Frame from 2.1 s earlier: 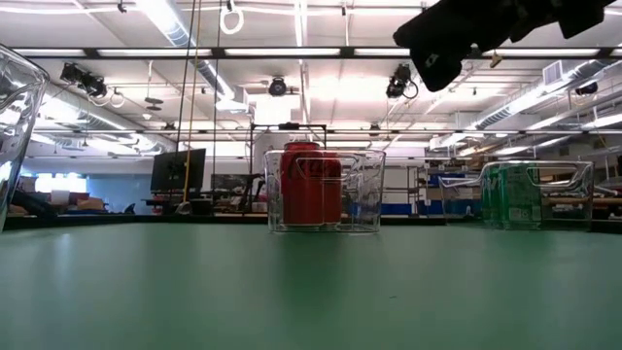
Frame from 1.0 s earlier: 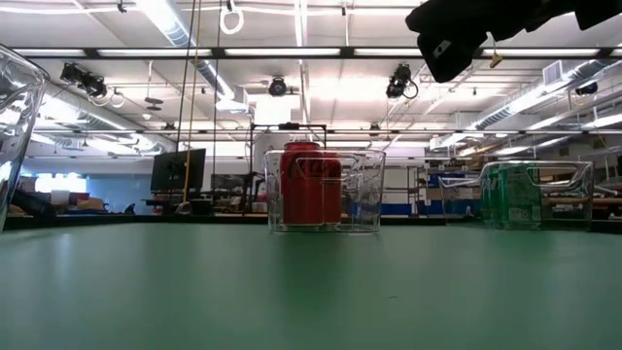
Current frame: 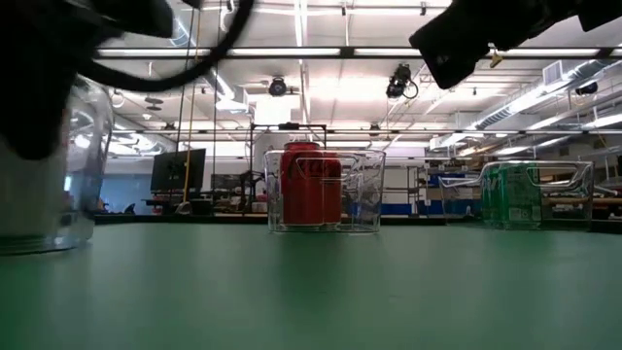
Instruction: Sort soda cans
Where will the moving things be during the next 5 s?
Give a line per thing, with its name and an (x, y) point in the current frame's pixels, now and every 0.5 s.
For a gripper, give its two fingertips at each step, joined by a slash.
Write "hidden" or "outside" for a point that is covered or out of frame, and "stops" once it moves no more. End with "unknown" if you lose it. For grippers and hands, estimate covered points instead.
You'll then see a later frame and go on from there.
clear bin with silver cans: (29, 163) (39, 171) (49, 180) (53, 183) (53, 183) (53, 183) (54, 183) (61, 184) (78, 185) (100, 186) (122, 188)
robot's left gripper: (29, 162)/(29, 162) (159, 180)/(159, 180) (191, 191)/(191, 191) (217, 105)/(217, 105) outside outside outside outside outside (52, 186)/(52, 186) (116, 191)/(116, 191)
robot's right gripper: (416, 42)/(416, 42) (410, 59)/(410, 59) (390, 89)/(390, 89) (379, 101)/(379, 101) (378, 95)/(378, 95) (378, 91)/(378, 91) (378, 88)/(378, 88) (378, 90)/(378, 90) (382, 97)/(382, 97) (382, 97)/(382, 97) (379, 101)/(379, 101)

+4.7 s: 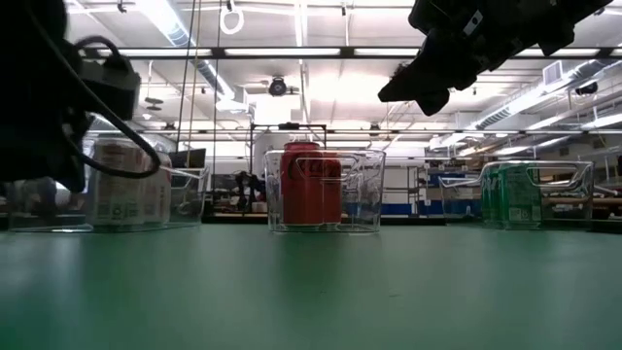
clear bin with silver cans: (111, 188) (130, 188) (137, 190) (137, 190) (137, 190) (137, 190) (144, 190) (164, 190) (188, 190) (194, 191) (194, 191)
robot's left gripper: (78, 191)/(78, 191) (128, 190)/(128, 190) (129, 182)/(129, 182) (161, 136)/(161, 136) (191, 128)/(191, 128) (204, 163)/(204, 163) (196, 189)/(196, 189) (224, 189)/(224, 189) (251, 180)/(251, 180) (277, 153)/(277, 153) (298, 110)/(298, 110)
robot's right gripper: (382, 97)/(382, 97) (376, 108)/(376, 108) (373, 115)/(373, 115) (382, 150)/(382, 150) (373, 163)/(373, 163) (371, 162)/(371, 162) (371, 162)/(371, 162) (371, 162)/(371, 162) (371, 162)/(371, 162) (366, 142)/(366, 142) (388, 136)/(388, 136)

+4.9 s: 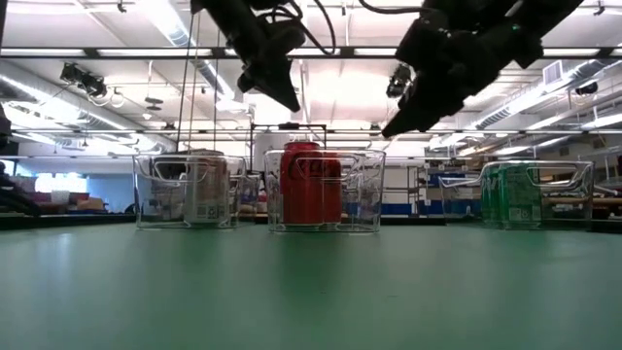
clear bin with red cans: (324, 191) (316, 191) (309, 192) (305, 192) stops
clear bin with green cans: (517, 195) (517, 195) (517, 195) (517, 195) (517, 195) (517, 195) (517, 195) (517, 195) (517, 195) (517, 195) (497, 195)
robot's left gripper: (297, 111)/(297, 111) (295, 107)/(295, 107) (293, 106)/(293, 106) (293, 106)/(293, 106) (293, 101)/(293, 101) (299, 86)/(299, 86) (291, 94)/(291, 94) (286, 104)/(286, 104) stops
robot's right gripper: (384, 133)/(384, 133) (385, 184)/(385, 184) (364, 202)/(364, 202) (353, 194)/(353, 194) (368, 176)/(368, 176) (345, 167)/(345, 167) (333, 155)/(333, 155) (436, 124)/(436, 124) (472, 143)/(472, 143) (477, 185)/(477, 185) (452, 196)/(452, 196)

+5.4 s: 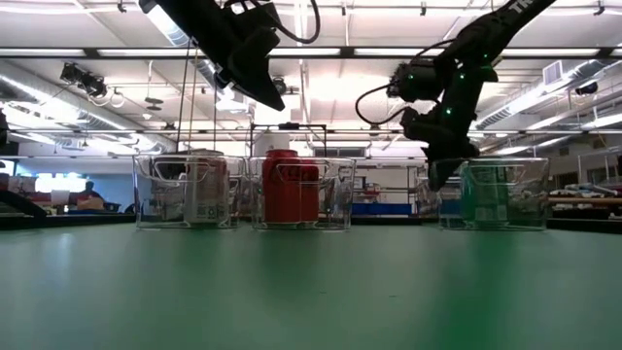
clear bin with green cans: (483, 194) (471, 194) (466, 193) (466, 193) (461, 193) (445, 193) (420, 193) (410, 193) (407, 193) stops
robot's left gripper: (283, 108)/(283, 108) (283, 108)/(283, 108) (282, 109)/(282, 109) (278, 115)/(278, 115) (277, 105)/(277, 105) (275, 101)/(275, 101) (275, 101)/(275, 101) (276, 99)/(276, 99) (284, 108)/(284, 108) (292, 68)/(292, 68) (288, 58)/(288, 58)
robot's right gripper: (431, 191)/(431, 191) (416, 187)/(416, 187) (414, 156)/(414, 156) (476, 126)/(476, 126) (503, 186)/(503, 186) (469, 200)/(469, 200) (440, 188)/(440, 188) (463, 168)/(463, 168) (453, 188)/(453, 188) (436, 155)/(436, 155) (435, 113)/(435, 113)

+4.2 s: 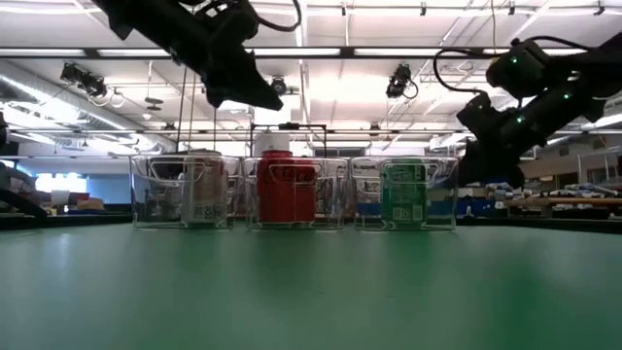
robot's left gripper: (282, 106)/(282, 106) (289, 57)/(289, 57) (289, 61)/(289, 61) (289, 62)/(289, 62) (256, 49)/(256, 49) (191, 59)/(191, 59) (147, 67)/(147, 67) (151, 81)/(151, 81) (158, 90)/(158, 90) stops
robot's right gripper: (446, 184)/(446, 184) (435, 131)/(435, 131) (440, 100)/(440, 100) (482, 103)/(482, 103) (500, 88)/(500, 88) (496, 93)/(496, 93) (489, 101)/(489, 101) (484, 117)/(484, 117) (478, 123)/(478, 123) (477, 133)/(476, 133) (477, 136)/(476, 136)

